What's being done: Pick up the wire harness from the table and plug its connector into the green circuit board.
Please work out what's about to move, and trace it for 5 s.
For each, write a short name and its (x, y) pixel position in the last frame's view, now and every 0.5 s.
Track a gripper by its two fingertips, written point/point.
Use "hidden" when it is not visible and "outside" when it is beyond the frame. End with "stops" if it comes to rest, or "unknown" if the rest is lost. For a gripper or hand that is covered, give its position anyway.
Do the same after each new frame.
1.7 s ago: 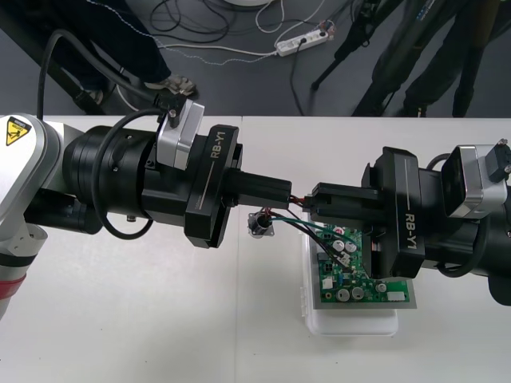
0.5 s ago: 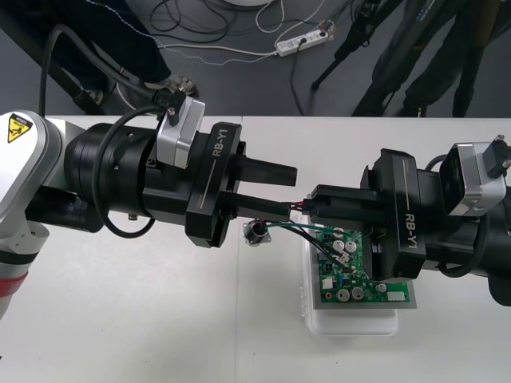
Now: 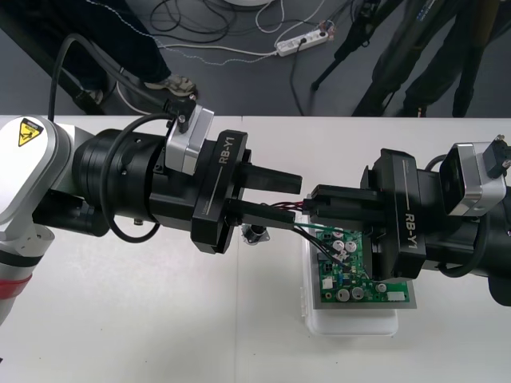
wire harness: (287, 227) (287, 226) (287, 226) (287, 227) (284, 225) (276, 221) (256, 232) (241, 246) (233, 263) (245, 268) (256, 266)
robot's left gripper: (290, 223)/(295, 197) (289, 222)/(294, 197) (292, 210)/(292, 209) (292, 210)/(292, 209) (292, 210)/(292, 208) (278, 203)/(278, 201) (250, 218)/(251, 216) (224, 241)/(225, 240) (225, 255)/(225, 254) (233, 265)/(233, 264) (248, 260)/(248, 259)
robot's right gripper: (312, 205)/(313, 195) (312, 205)/(313, 195) (313, 204)/(313, 194) (313, 209)/(313, 191) (312, 252)/(314, 161) (349, 280)/(336, 197) (395, 257)/(389, 185) (421, 254)/(416, 191) (452, 248)/(449, 193) (445, 258)/(440, 207) (416, 275)/(409, 225)

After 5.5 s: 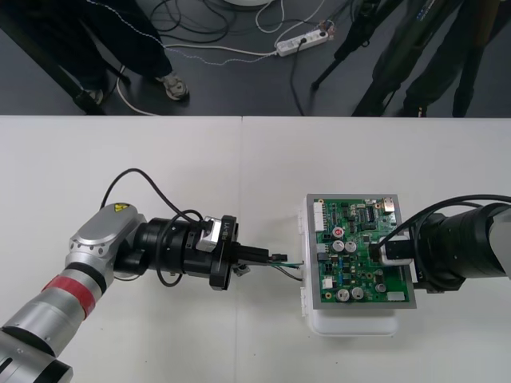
wire harness: (266, 266) (268, 265) (272, 265) (275, 264) stops
robot's left gripper: (263, 263)/(263, 262) (269, 259)/(269, 258) (285, 261)/(285, 260) (291, 264)/(292, 263) stops

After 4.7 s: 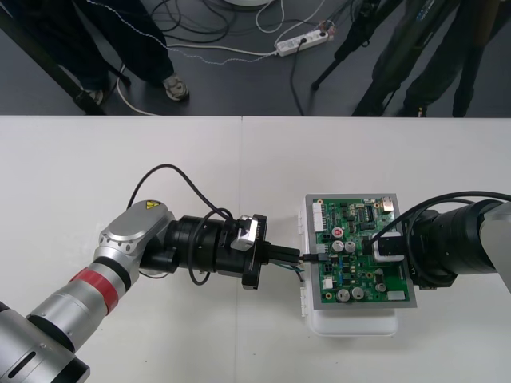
robot's left gripper: (294, 263)/(294, 262) (294, 262)/(294, 261) (295, 262)/(295, 261) (299, 260)/(299, 259) (300, 261)/(301, 260) (301, 261)/(301, 260) (301, 270)/(304, 248) (289, 276)/(295, 230) (248, 268)/(255, 222) (197, 260)/(204, 213) (159, 259)/(168, 209)
robot's right gripper: (402, 274)/(395, 225) (402, 274)/(395, 225) (403, 274)/(395, 225) (402, 274)/(395, 225) (402, 274)/(395, 225) (402, 274)/(395, 225) (402, 274)/(394, 225) (402, 273)/(395, 224) (424, 260)/(420, 210) (448, 245)/(447, 192) (438, 246)/(431, 185)

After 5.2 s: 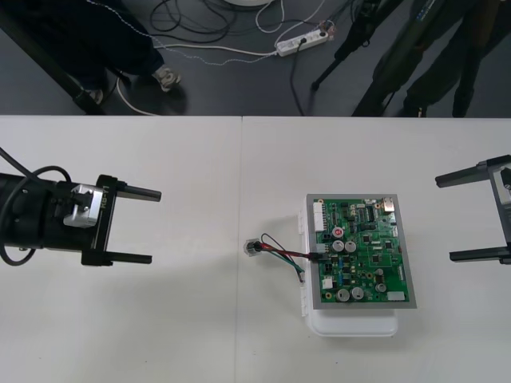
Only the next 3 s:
robot's left gripper: (148, 259)/(157, 205) (130, 263)/(140, 204) (122, 258)/(129, 203) (118, 257)/(125, 203) stops
robot's right gripper: (448, 249)/(436, 184) (459, 263)/(442, 197) (467, 279)/(447, 209) (469, 277)/(450, 207) stops

